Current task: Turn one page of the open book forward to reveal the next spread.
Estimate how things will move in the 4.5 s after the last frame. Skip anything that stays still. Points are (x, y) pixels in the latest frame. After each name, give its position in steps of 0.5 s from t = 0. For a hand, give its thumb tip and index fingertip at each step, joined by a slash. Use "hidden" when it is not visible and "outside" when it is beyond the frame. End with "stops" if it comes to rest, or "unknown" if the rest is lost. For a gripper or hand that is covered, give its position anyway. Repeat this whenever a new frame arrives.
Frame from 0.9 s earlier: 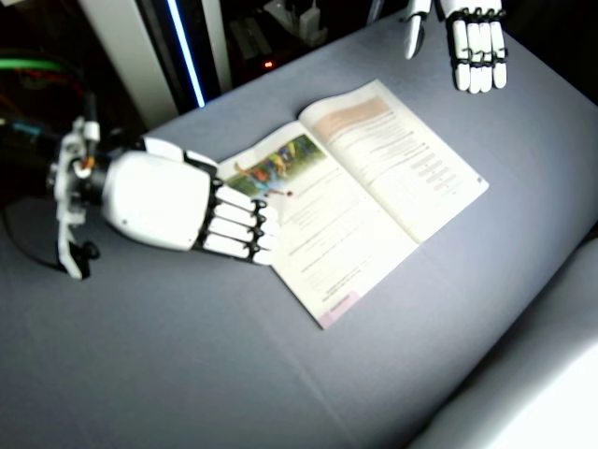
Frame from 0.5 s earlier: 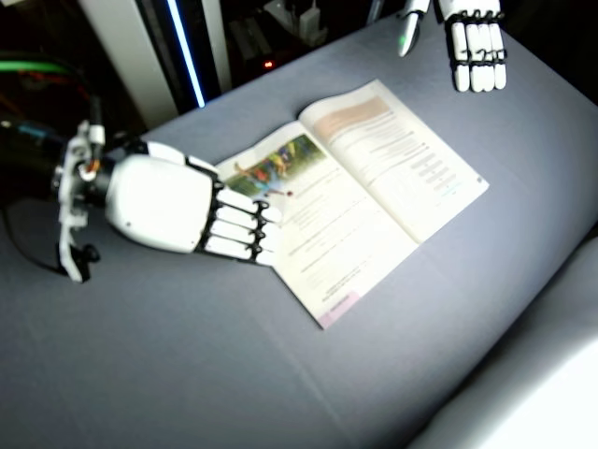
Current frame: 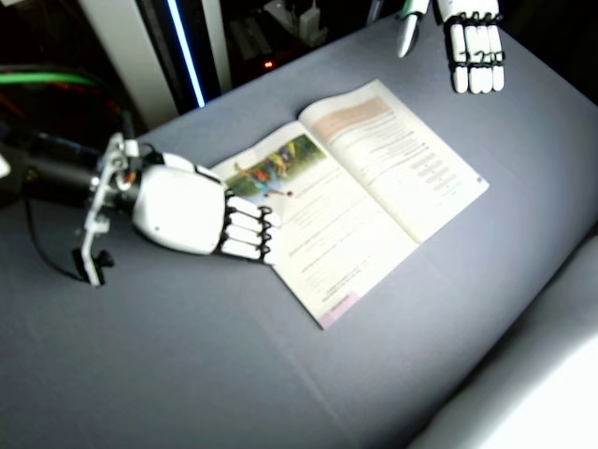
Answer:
printed book page: (310, 219) (321, 209) (346, 186) (374, 165) (398, 159) (394, 146) (397, 151) (392, 160) stops
left robot hand: (227, 185)/(279, 221) (245, 176)/(295, 208) (291, 152)/(335, 174) (340, 116)/(380, 129) (369, 50)/(409, 64) (382, 2)/(415, 4) (385, 0)/(424, 3) (386, 2)/(431, 6) (299, 54)/(384, 80) (242, 115)/(315, 178)
right robot hand: (401, 56)/(461, 92) (400, 56)/(461, 92) (409, 53)/(476, 86) (422, 49)/(495, 78) (433, 45)/(511, 73) (433, 44)/(511, 72) (432, 42)/(512, 71) (429, 39)/(511, 68) (433, 23)/(521, 46) (428, 17)/(518, 37)

